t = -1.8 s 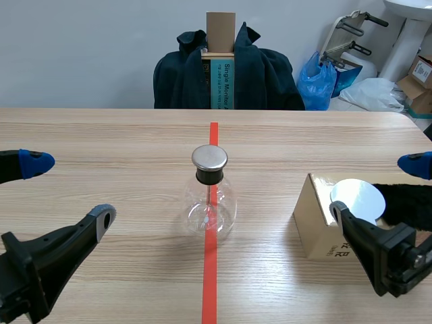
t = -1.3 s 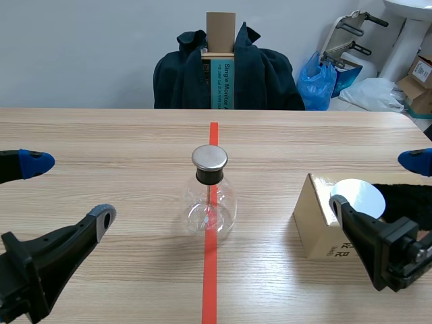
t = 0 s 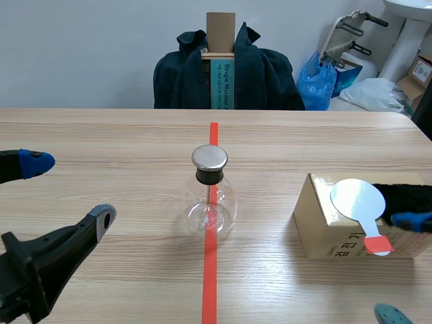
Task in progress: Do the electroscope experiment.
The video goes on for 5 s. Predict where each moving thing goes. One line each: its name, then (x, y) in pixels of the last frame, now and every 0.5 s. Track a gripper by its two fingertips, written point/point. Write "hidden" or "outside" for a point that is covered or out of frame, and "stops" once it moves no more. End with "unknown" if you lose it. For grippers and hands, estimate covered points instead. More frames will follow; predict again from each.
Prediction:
white round paddle with red-taped handle: (362, 210) (362, 210) (362, 210) (362, 210) (362, 210) (363, 214) (377, 240) (425, 136) hidden hidden hidden
robot's left gripper: (46, 163)/(102, 204) (47, 163)/(102, 205) (47, 164)/(103, 207) (47, 164)/(103, 207) (47, 164)/(103, 207) (47, 164)/(103, 207) (68, 188)/(78, 198) (73, 186)/(73, 186) (120, 210)/(120, 210) (169, 213)/(169, 213) (168, 215)/(168, 215)
robot's right gripper: (377, 312)/(396, 227) (385, 300)/(405, 239) (364, 260)/(387, 204) (361, 259)/(379, 205) (360, 244)/(369, 214) (365, 229)/(365, 228) (388, 261)/(389, 261) outside outside outside (424, 16)/(425, 15)

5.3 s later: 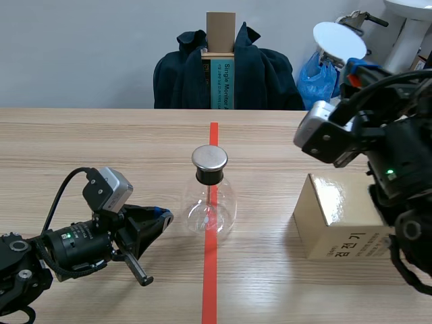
white round paddle with red-taped handle: (344, 50) (262, 109) (237, 137) (222, 155) (220, 159) (256, 139) (239, 146) (223, 154) (246, 134) (280, 107) (314, 80)
robot's right gripper: (346, 69)/(347, 68) (269, 126)/(269, 125) (253, 151)/(253, 151) (234, 175)/(234, 174) (235, 174)/(235, 174) (264, 154)/(264, 153) (262, 154)/(263, 154) (236, 169)/(236, 169) (235, 170)/(235, 169) (268, 152)/(268, 152) (317, 100)/(318, 99)

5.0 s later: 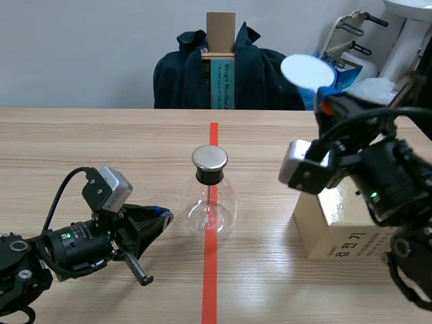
white round paddle with red-taped handle: (314, 80) hidden hidden hidden (429, 205) (427, 212) (418, 219) (403, 227) (408, 224) (414, 222) (416, 221)
robot's left gripper: (167, 213)/(167, 213) (167, 213)/(167, 213) (163, 213)/(163, 213) (102, 193)/(110, 207) (46, 166)/(79, 241) (45, 166)/(79, 238) stops
robot's right gripper: (317, 100)/(318, 99) outside outside outside outside (420, 246)/(420, 246) (421, 249)/(421, 249) outside (418, 250)/(419, 249) outside (431, 245)/(431, 244)

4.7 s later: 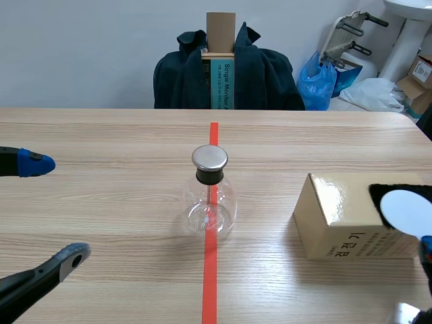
white round paddle with red-taped handle: (416, 221) (415, 221) (421, 204) (431, 179) hidden hidden hidden (253, 126) (233, 146) (247, 142) (254, 140)
robot's left gripper: (45, 165)/(79, 237) (45, 165)/(79, 237) (46, 169)/(79, 241) (60, 203)/(70, 223) (89, 216)/(89, 216) (134, 220)/(134, 220) (160, 213)/(160, 213) (160, 211)/(160, 211) (160, 211)/(160, 211) (160, 211)/(160, 211) (164, 211)/(164, 211)
robot's right gripper: (429, 246)/(429, 246) (423, 246)/(424, 245) (429, 245)/(429, 244) outside outside outside (295, 98)/(295, 97) (262, 149)/(262, 148) (238, 164)/(238, 164) (248, 159)/(248, 158) (277, 147)/(277, 146)

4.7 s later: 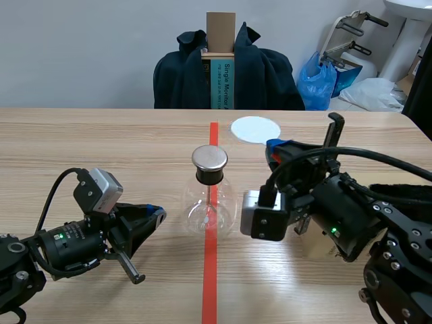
white round paddle with red-taped handle: (262, 136) (248, 142) (234, 147) (220, 153) (249, 142) (265, 138) (250, 143) (237, 152) (229, 157) stops
robot's right gripper: (267, 150)/(267, 149) (274, 148)/(274, 147) (243, 161)/(243, 160) (233, 166)/(233, 166) (260, 153)/(260, 152) (278, 148)/(278, 148) (250, 163)/(250, 162) (241, 172)/(242, 171) stops

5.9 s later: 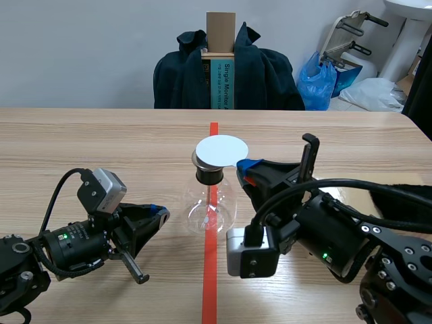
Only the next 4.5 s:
white round paddle with red-taped handle: (229, 157) (264, 141) (276, 135) (251, 146) (233, 154) (249, 147) (275, 139) (264, 142) (230, 155) (238, 151)
robot's right gripper: (240, 171)/(240, 171) (262, 154)/(262, 153) (297, 143)/(298, 142) (265, 157)/(265, 157) (244, 170)/(244, 169) (253, 164)/(254, 163) (288, 149)/(288, 149) (269, 156)/(270, 155) (243, 170)/(243, 169) (250, 166)/(250, 165)

